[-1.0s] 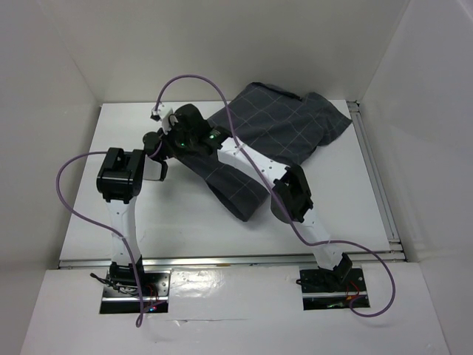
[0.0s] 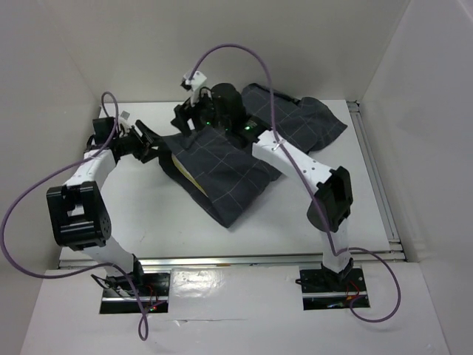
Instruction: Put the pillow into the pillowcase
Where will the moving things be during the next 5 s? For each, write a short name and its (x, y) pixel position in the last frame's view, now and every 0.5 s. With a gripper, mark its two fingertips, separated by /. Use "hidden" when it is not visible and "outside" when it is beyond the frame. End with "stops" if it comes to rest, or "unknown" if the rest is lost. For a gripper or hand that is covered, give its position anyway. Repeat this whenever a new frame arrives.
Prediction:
dark checked pillowcase: (245, 151) (245, 151) (245, 151) (245, 151) (247, 151) (250, 151) (248, 157) (240, 163) (239, 164) (240, 163) (246, 161)
robot's left gripper: (162, 152)/(169, 140) (136, 139)/(158, 136) (182, 142)/(200, 150) (196, 143)/(212, 149) (161, 183)/(177, 186) (171, 164)/(186, 170) (202, 155)/(214, 162) (206, 159)/(216, 166) (216, 188)/(219, 190) (213, 181)/(214, 182) (189, 155)/(193, 156)
robot's right gripper: (171, 122)/(186, 106) (258, 121)/(271, 111) (275, 145)/(280, 140) (265, 161)/(268, 157) (265, 155)/(269, 150) (280, 147)/(285, 144) (267, 164)/(271, 161) (230, 168)/(234, 164) (268, 126)/(275, 122) (272, 150)/(277, 146) (266, 162)/(272, 158)

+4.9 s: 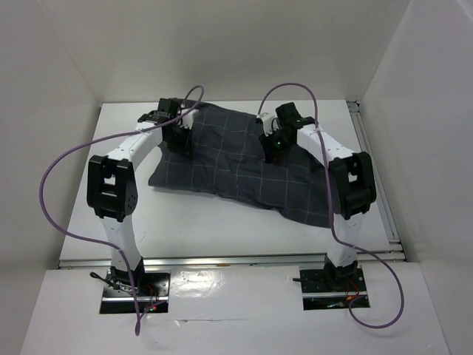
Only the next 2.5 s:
robot's left gripper: (191, 155)/(191, 156) (172, 149)/(188, 161) (168, 157)/(185, 172) (140, 151)/(165, 154) (139, 157)/(164, 157) (146, 161)/(168, 158)
robot's right gripper: (267, 162)/(272, 159) (271, 154)/(284, 140) (276, 177)/(293, 161) (302, 154)/(327, 150) (290, 156)/(313, 149) (262, 158)/(281, 146)

